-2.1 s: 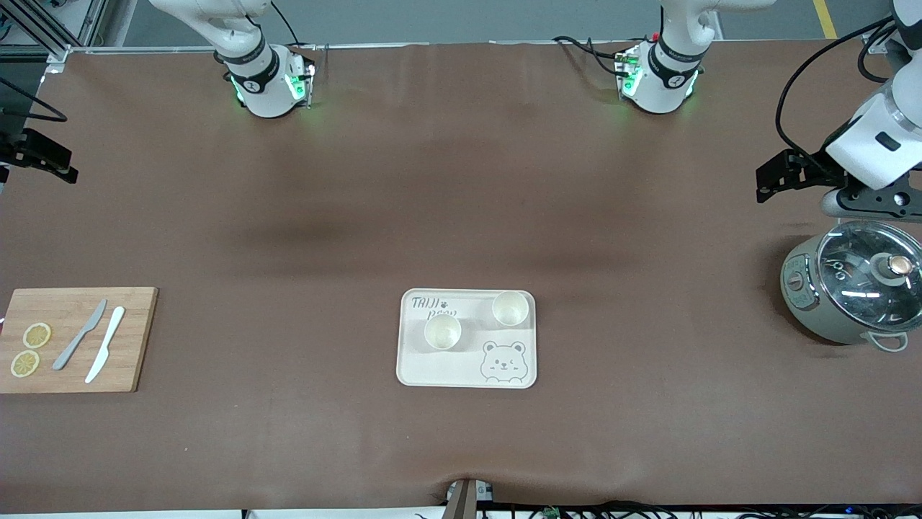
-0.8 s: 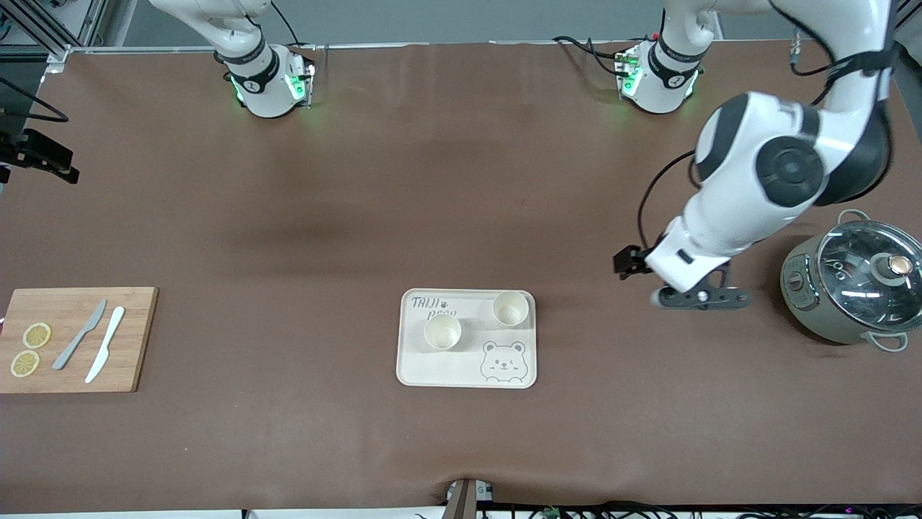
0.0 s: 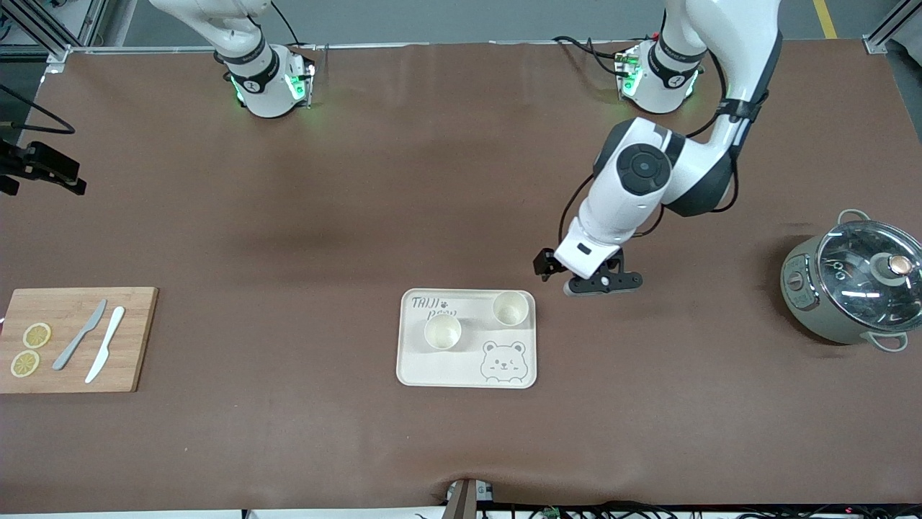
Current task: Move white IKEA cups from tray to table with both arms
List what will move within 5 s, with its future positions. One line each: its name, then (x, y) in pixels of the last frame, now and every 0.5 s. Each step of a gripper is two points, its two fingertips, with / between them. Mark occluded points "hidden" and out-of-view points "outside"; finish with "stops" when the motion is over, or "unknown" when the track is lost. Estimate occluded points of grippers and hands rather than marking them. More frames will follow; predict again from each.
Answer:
white cup: (510, 308) (510, 308) (510, 308) (510, 308) (510, 308) (511, 309) (517, 309) (556, 289) (628, 264) (694, 242) (685, 237)
robot's left gripper: (544, 277)/(586, 273) (523, 290)/(563, 287) (511, 306)/(550, 303) (508, 311)/(546, 308) (507, 317)/(539, 312) (520, 317)/(524, 316) (528, 312)/(530, 312) (573, 288)/(575, 287) (660, 265)/(662, 265) (712, 246)/(713, 246) (697, 244)/(699, 244)
robot's right gripper: (20, 190)/(82, 190) (71, 206)/(122, 201) (184, 254)/(232, 254) (295, 275)/(339, 282) (345, 309)/(387, 316) (370, 316)/(410, 323) (389, 319)/(428, 325) (396, 320)/(435, 326) (398, 321)/(436, 327) (408, 320)/(446, 325) (407, 322)/(445, 326)

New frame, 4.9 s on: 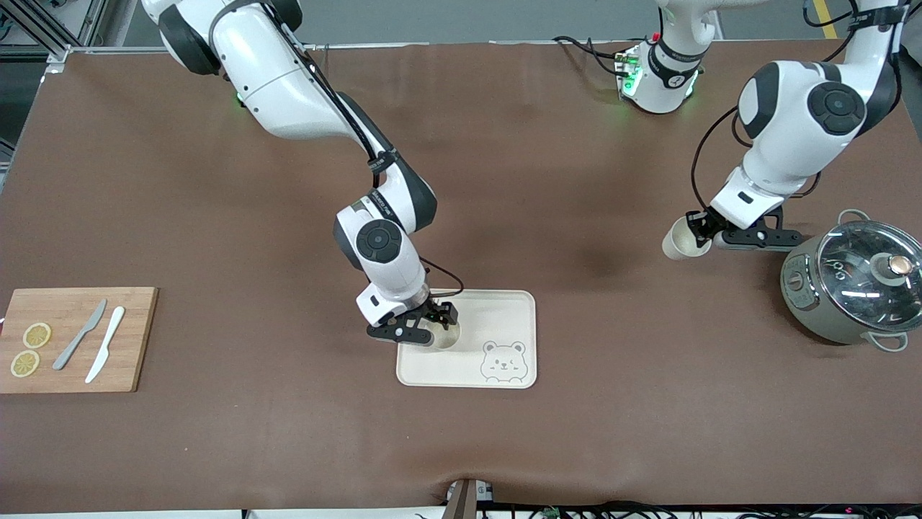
white cup: (686, 238) (680, 235) (679, 239) (678, 247) (678, 254) stops
white cup: (442, 333) (441, 329) (440, 326) (408, 310) (374, 293) (276, 267) (205, 253) (216, 271) (232, 284) (240, 293) (242, 296)
robot's left gripper: (699, 244)/(701, 244) (693, 241)/(695, 241) (691, 245)/(693, 245) (698, 254)/(699, 254) (690, 261)/(692, 261) (688, 266)/(690, 266) (681, 267)/(696, 268) (682, 244)/(721, 249) (706, 231)/(749, 237) (754, 242)/(804, 246) (749, 249)/(806, 255)
robot's right gripper: (407, 322)/(445, 326) (419, 325)/(435, 327) (427, 327)/(428, 327) (422, 330)/(424, 330) (361, 297)/(363, 297) (242, 265)/(244, 265) (186, 261)/(187, 261) (200, 281)/(202, 280) (220, 294)/(221, 294) (226, 303)/(228, 302) (229, 303)/(230, 303)

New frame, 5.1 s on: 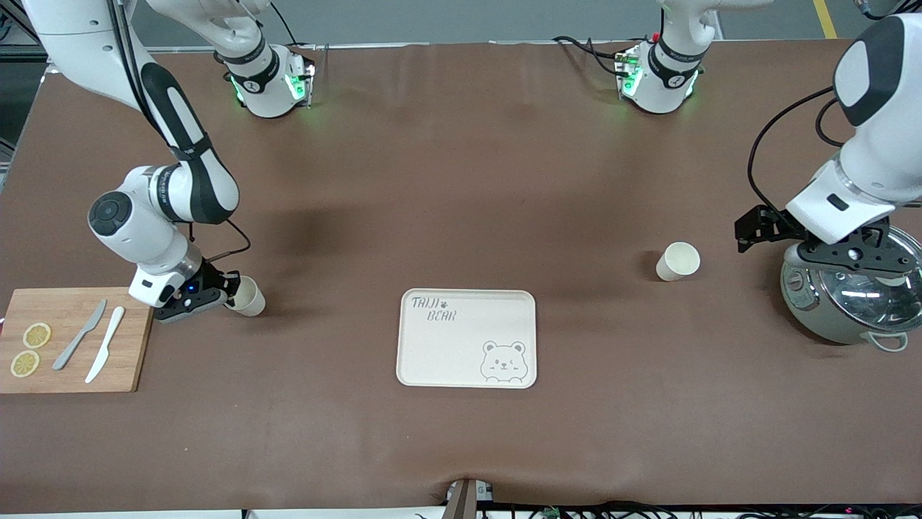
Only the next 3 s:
robot's left gripper: (742, 248)/(801, 255) (741, 232)/(801, 241) (744, 211)/(807, 221) (741, 174)/(806, 183) (739, 174)/(805, 183) (746, 175)/(812, 185) (758, 186)/(821, 199)
robot's right gripper: (229, 304)/(230, 303) (230, 304)/(231, 304) (221, 307)/(239, 300) (210, 305)/(247, 290) (173, 304)/(213, 288) (78, 248)/(126, 231) (29, 167)/(87, 161)

